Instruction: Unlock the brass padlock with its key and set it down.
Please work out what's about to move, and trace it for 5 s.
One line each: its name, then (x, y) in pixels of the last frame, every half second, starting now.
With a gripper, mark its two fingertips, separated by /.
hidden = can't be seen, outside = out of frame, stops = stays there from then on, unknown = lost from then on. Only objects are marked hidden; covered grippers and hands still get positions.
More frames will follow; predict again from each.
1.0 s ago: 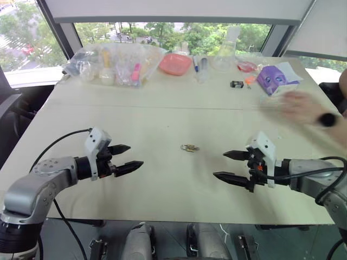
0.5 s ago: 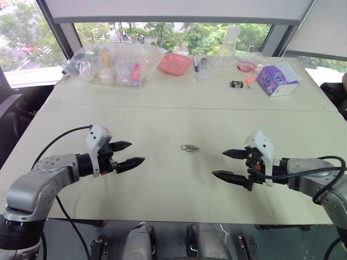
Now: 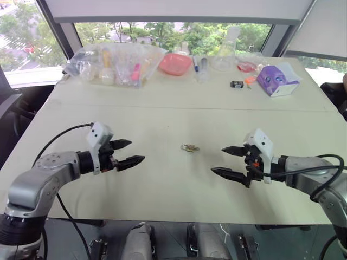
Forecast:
brass padlock: (188, 148) (192, 148) (192, 148) (191, 148) (182, 139) (173, 127) (179, 125) (182, 122) (182, 115) (180, 109) (178, 106)
small metal key: (197, 149) (201, 149) (201, 149) (200, 148) (192, 139) (183, 127) (189, 124) (192, 121) (193, 113) (190, 108) (188, 105)
left gripper: (132, 142)/(145, 157) (181, 126)/(183, 145) (194, 138)/(193, 158) (198, 144)/(196, 155) (190, 136)/(190, 144) (180, 123)/(180, 132) (185, 120)/(185, 129) (188, 117)/(189, 127) (189, 109)/(190, 119) (186, 103)/(187, 112) (183, 99)/(184, 108)
right gripper: (221, 150)/(210, 169) (219, 146)/(205, 163) (224, 148)/(206, 162) (222, 145)/(204, 155) (212, 133)/(197, 136) (201, 122)/(188, 121) (196, 122)/(186, 123) (192, 119)/(189, 121) (191, 111)/(190, 113) (189, 106)/(187, 107) (187, 103)/(184, 105)

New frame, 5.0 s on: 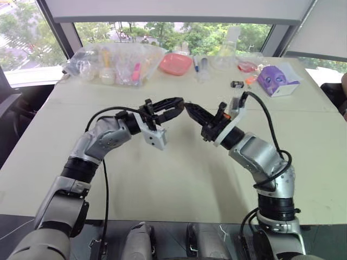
brass padlock: (178, 106) (178, 103) (184, 109) (185, 112) (188, 113) (188, 113) (185, 115) (188, 112) (184, 115) (181, 115) (189, 116)
small metal key: (188, 105) (191, 101) (197, 108) (198, 111) (200, 113) (200, 113) (198, 115) (201, 113) (197, 116) (194, 119) (201, 120)
left gripper: (183, 99)/(184, 108) (184, 97)/(185, 108) (191, 104)/(192, 115) (189, 103)/(191, 117) (172, 95)/(182, 118) (167, 96)/(180, 116) (171, 94)/(183, 113) (172, 88)/(185, 109) (170, 98)/(183, 117) (172, 89)/(185, 109) (157, 112)/(169, 130)
right gripper: (187, 103)/(184, 105) (202, 110)/(190, 113) (192, 108)/(183, 112) (188, 107)/(185, 110) (189, 109)/(187, 110) (189, 108)/(186, 110) (187, 110)/(184, 113) (190, 108)/(187, 109) (187, 112)/(183, 113) (184, 113)/(181, 115) (192, 114)/(189, 115)

